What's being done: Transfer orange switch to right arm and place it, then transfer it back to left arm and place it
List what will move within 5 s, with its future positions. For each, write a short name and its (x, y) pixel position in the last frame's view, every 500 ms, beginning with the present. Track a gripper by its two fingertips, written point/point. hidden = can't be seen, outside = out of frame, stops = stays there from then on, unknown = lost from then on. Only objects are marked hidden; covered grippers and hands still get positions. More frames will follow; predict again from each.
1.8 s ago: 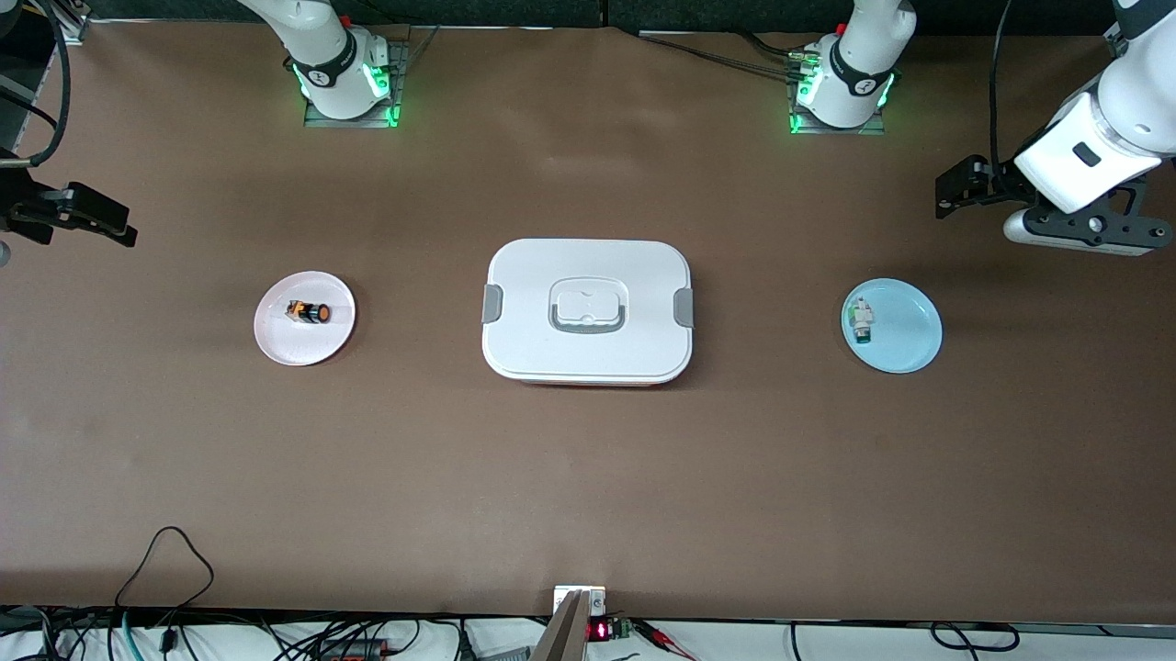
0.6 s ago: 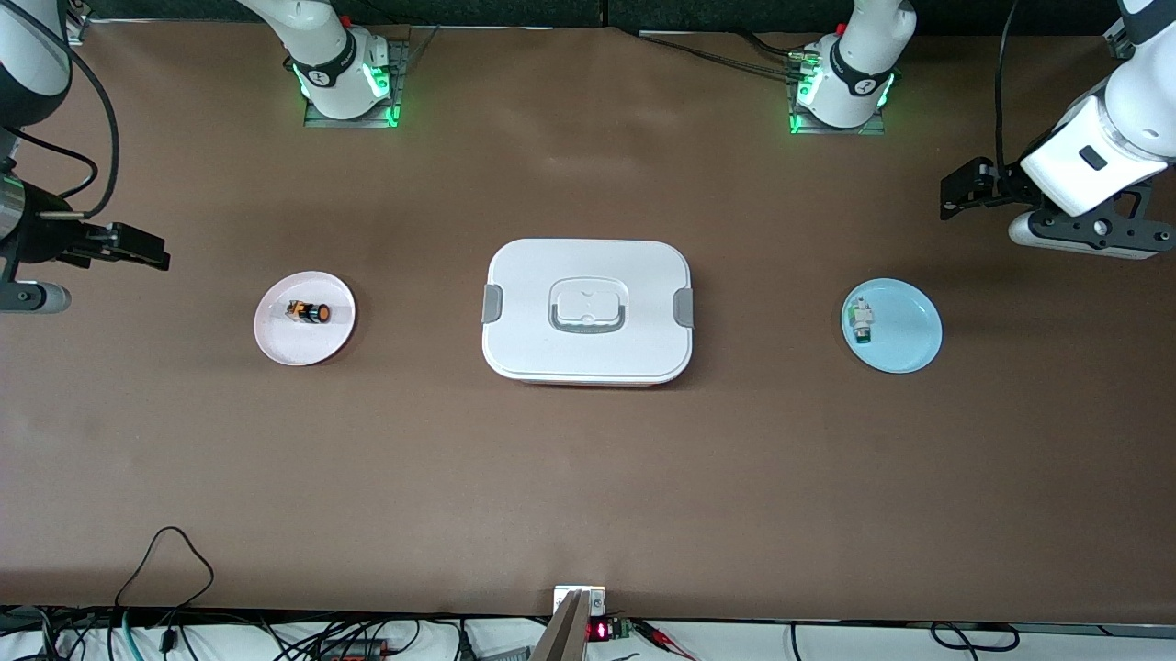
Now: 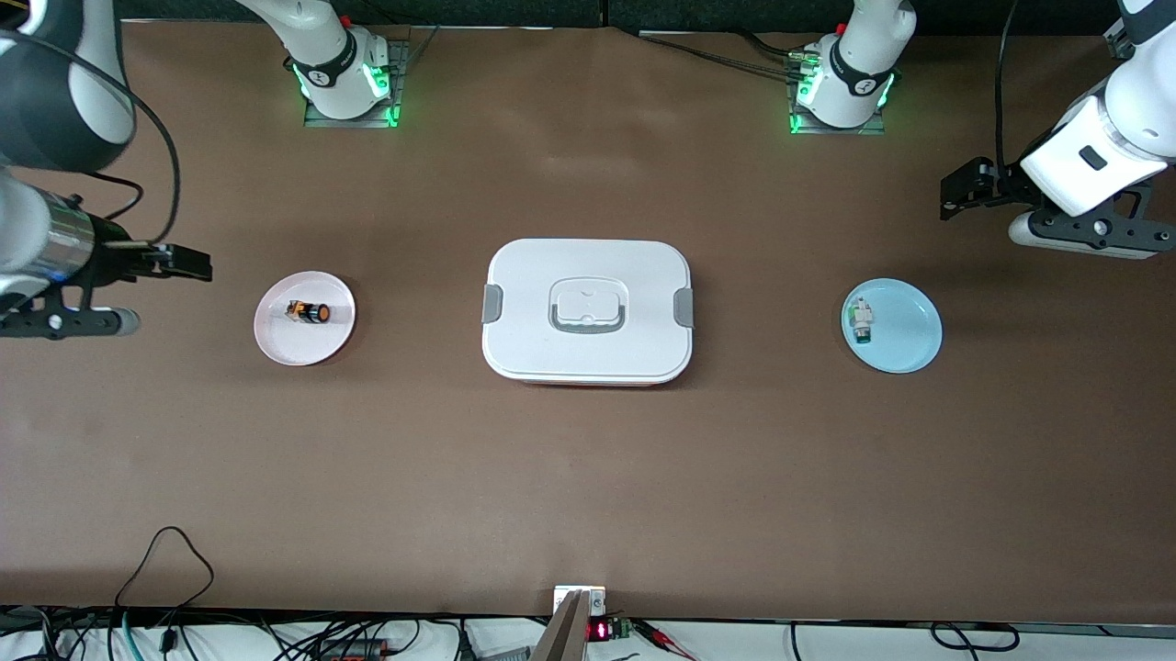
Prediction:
robot's right gripper: (138, 273)/(206, 273) (175, 303)/(239, 302) (215, 303)/(270, 307) (253, 309)/(303, 312) (269, 313)/(316, 317) (275, 317)/(322, 320) (287, 314)/(333, 317) (289, 314)/(335, 316) (295, 319)/(330, 315) (293, 328)/(330, 323) (287, 327)/(325, 319)

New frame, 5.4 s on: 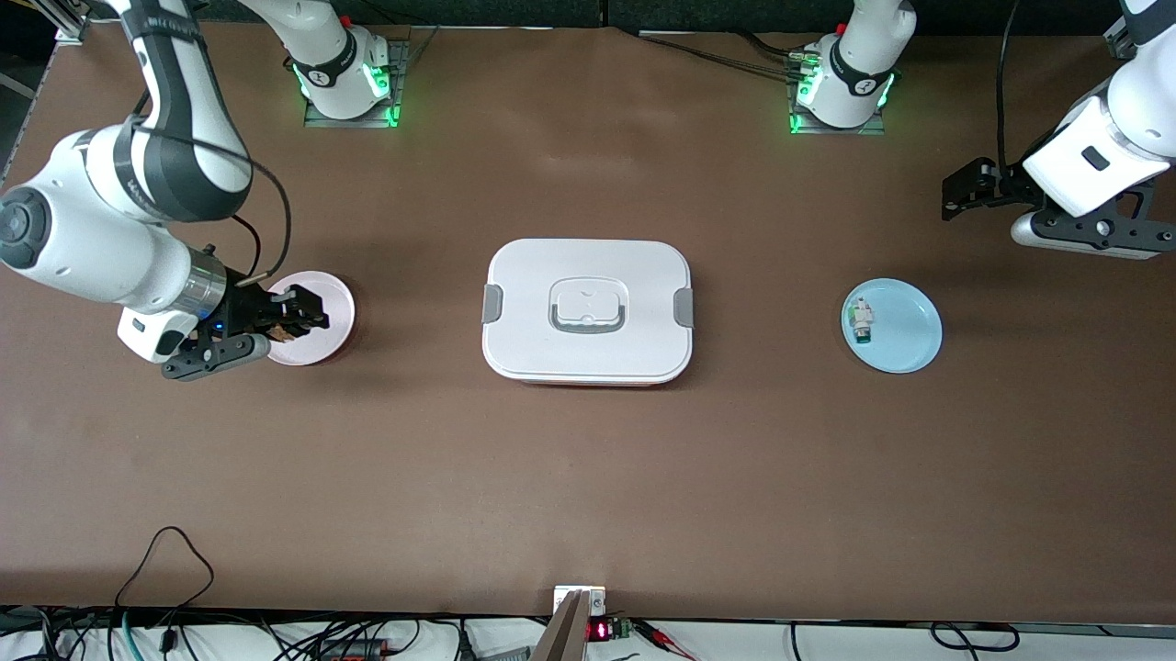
orange and black switch: (287, 321) (359, 300) (432, 278) (476, 267) (526, 261) (581, 259) (623, 258) (627, 259) stops
robot's left gripper: (945, 214)/(1019, 223) (935, 206)/(1006, 217) (868, 160)/(923, 182) (831, 174)/(858, 195) (795, 250)/(792, 253) (729, 278)/(722, 283) (687, 267)/(677, 270) (645, 270)/(638, 268) (647, 285)/(640, 276) (625, 281)/(623, 274) (621, 278)/(619, 275)
robot's right gripper: (283, 335)/(323, 322) (322, 337)/(365, 315) (426, 309)/(462, 267) (487, 291)/(505, 235) (536, 298)/(541, 241) (598, 292)/(604, 233) (636, 283)/(643, 225) (643, 283)/(649, 224) (646, 286)/(653, 229) stops

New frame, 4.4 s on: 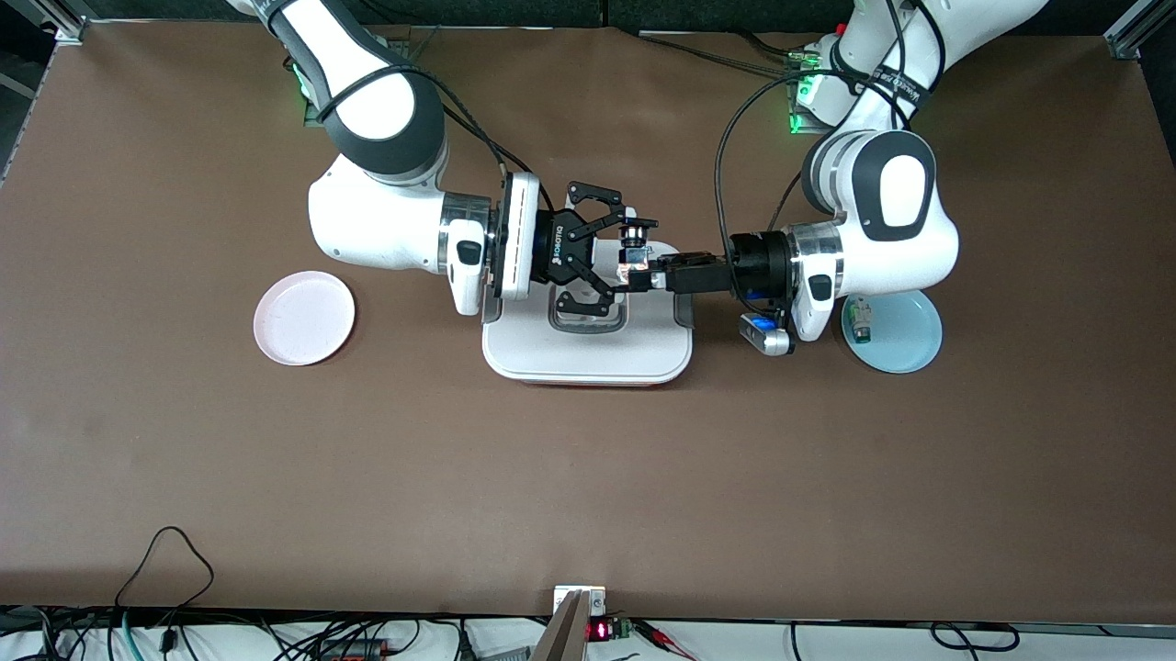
orange and black switch: (636, 261) (635, 261) (634, 261) (635, 261) (643, 259) (674, 228) hidden hidden (900, 330) (917, 335) (913, 334)
robot's left gripper: (628, 281)/(625, 273) (621, 279)/(620, 275) (621, 279)/(620, 275) (619, 277)/(619, 274) (628, 272)/(631, 272) (674, 231)/(683, 242) (790, 244)/(796, 260) (844, 266)/(848, 285) (873, 296)/(875, 315) (900, 312)/(900, 330) (894, 318)/(894, 335)
robot's right gripper: (647, 286)/(654, 229) (645, 291)/(653, 233) (646, 291)/(654, 233) (642, 298)/(652, 223) (617, 315)/(630, 240) (483, 383)/(508, 319) (418, 382)/(450, 333) (369, 326)/(417, 304) (250, 274)/(315, 264) (145, 270)/(216, 272) (35, 253)/(109, 267)

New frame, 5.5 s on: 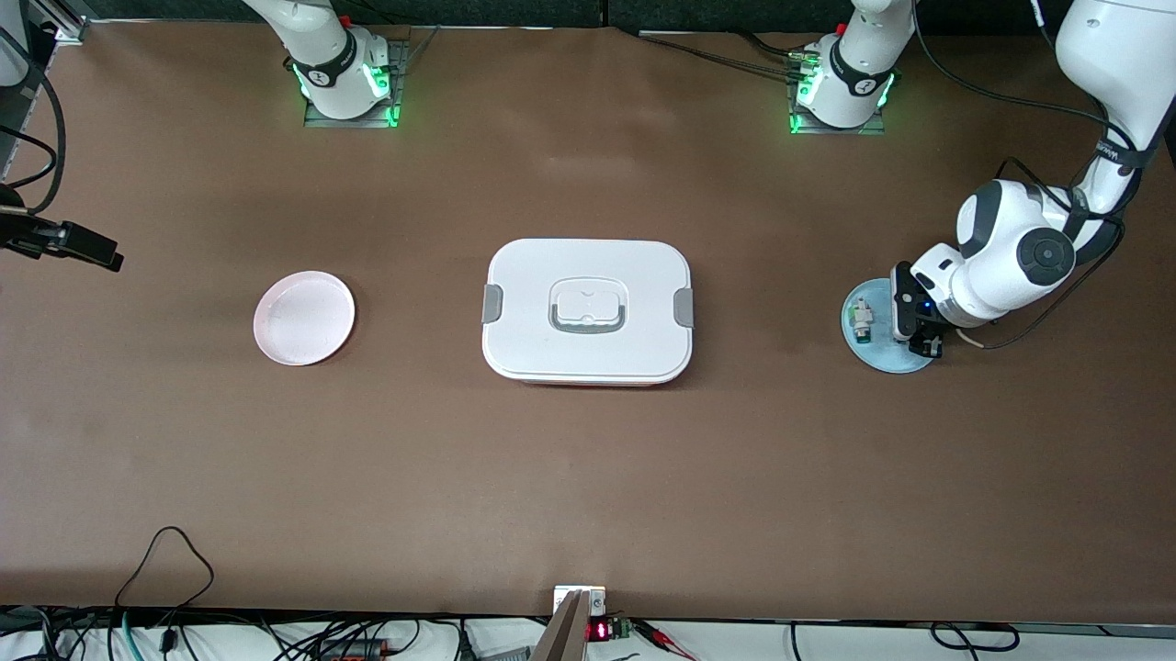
robot's left gripper: (902, 325)/(903, 342) (897, 329)/(898, 345) (896, 320)/(898, 351) (918, 315)/(928, 363) (939, 298)/(966, 347) (954, 264)/(999, 310) (1004, 257)/(1067, 295) (993, 240)/(1066, 253) (980, 223)/(1054, 226) (998, 220)/(1070, 230) (989, 213)/(1063, 222)
robot's right gripper: (46, 251)/(118, 263) (63, 256)/(132, 267) (47, 237)/(120, 246) (54, 240)/(127, 247) (46, 234)/(120, 241) (48, 231)/(122, 238) (47, 227)/(121, 235) stops

